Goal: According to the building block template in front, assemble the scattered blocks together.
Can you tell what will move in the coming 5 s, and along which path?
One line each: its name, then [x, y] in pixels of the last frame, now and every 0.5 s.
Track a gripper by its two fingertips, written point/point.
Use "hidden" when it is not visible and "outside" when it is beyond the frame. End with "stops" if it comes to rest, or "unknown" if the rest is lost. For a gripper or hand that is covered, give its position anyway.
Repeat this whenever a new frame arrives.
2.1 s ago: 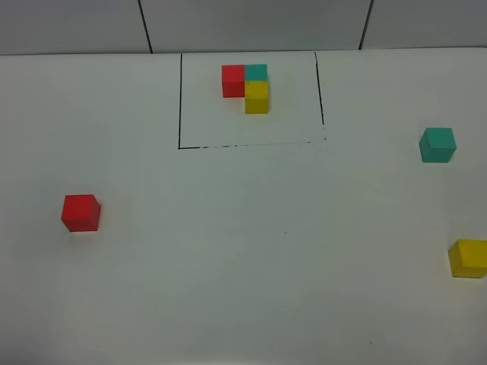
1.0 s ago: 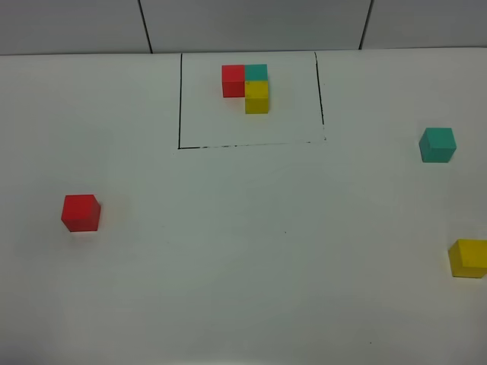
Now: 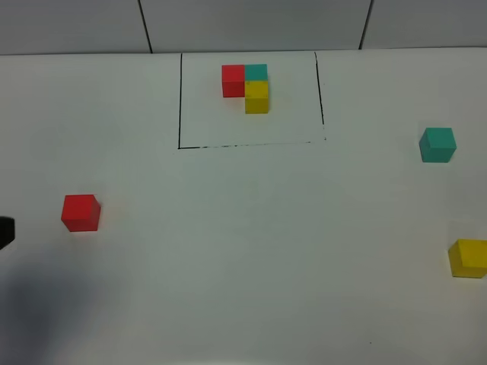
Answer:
red cube: [81, 213] [81, 213] [81, 213] [81, 213] [81, 213] [83, 213] [85, 213] [87, 214] [135, 188] [185, 162] [226, 169]
left gripper: [13, 237]/[0, 255] [59, 221]/[0, 231] [84, 215]/[8, 221] [97, 218]/[24, 226] [111, 215]/[41, 220] [109, 220]/[51, 223] [107, 224]/[61, 225] [105, 229]/[70, 228] [150, 209]/[123, 196] [198, 189]/[176, 163] [229, 197]/[222, 165]

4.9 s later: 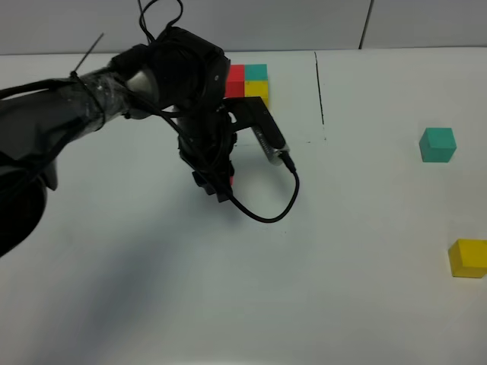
red cube: [219, 170] [260, 167] [280, 170] [279, 179] [280, 183] [280, 188] stops
left gripper: [223, 198]/[215, 167] [261, 193]/[258, 159] [273, 196]/[275, 162] [274, 205]/[275, 170] [274, 208]/[275, 173] [273, 211]/[275, 176] [273, 212]/[275, 177] [273, 212]/[275, 178] [273, 216]/[276, 174] [274, 208]/[277, 158] [272, 164]/[281, 124]

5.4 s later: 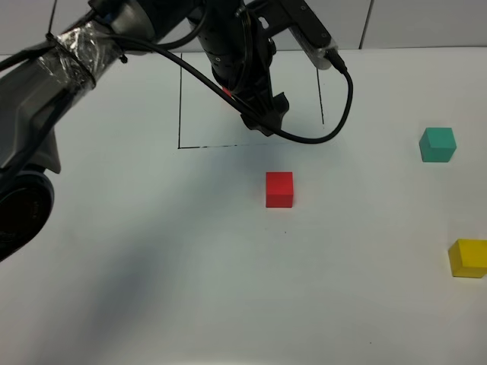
left gripper: [271, 132]/[283, 100] [191, 112]/[185, 89] [83, 105]/[65, 90] [4, 115]/[0, 105] outside outside outside outside outside outside outside

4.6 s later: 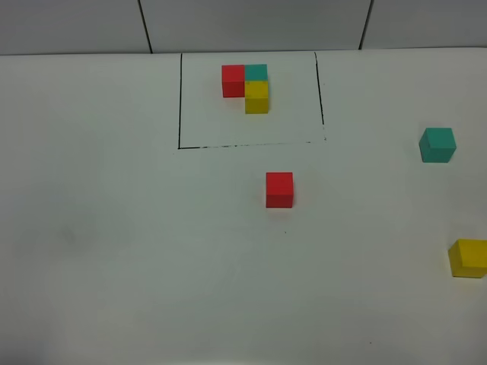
right gripper: outside outside outside outside outside outside [441, 167]/[485, 170] [419, 131]/[485, 131] [416, 135]/[481, 135] [414, 142]/[477, 140] [413, 148]/[472, 146]

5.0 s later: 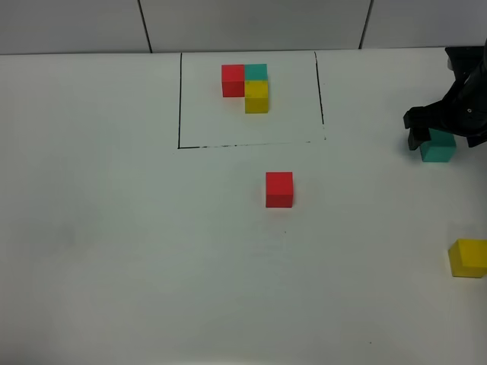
teal cube: [438, 144] [438, 145] [431, 140] [398, 143] [350, 168] [324, 184] [316, 189] [313, 190] [308, 191] stops
right gripper: [412, 148]/[472, 146] [415, 155]/[462, 152] [415, 150]/[447, 142] [388, 158]/[411, 138] [351, 192]/[356, 161] [332, 208]/[329, 174] [326, 213]/[322, 179] [326, 215]/[319, 180] [322, 216]/[316, 181] stops

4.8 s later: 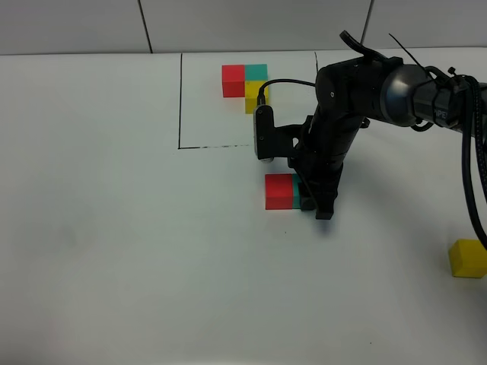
right gripper: [323, 217]/[314, 181] [323, 217]/[314, 181] [320, 215]/[324, 189] [317, 213]/[334, 197] [334, 210]/[361, 196] [389, 216]/[447, 201] [438, 232]/[485, 229] [442, 247]/[485, 245] [445, 262]/[485, 261] [439, 268]/[485, 265] [434, 271]/[485, 267]

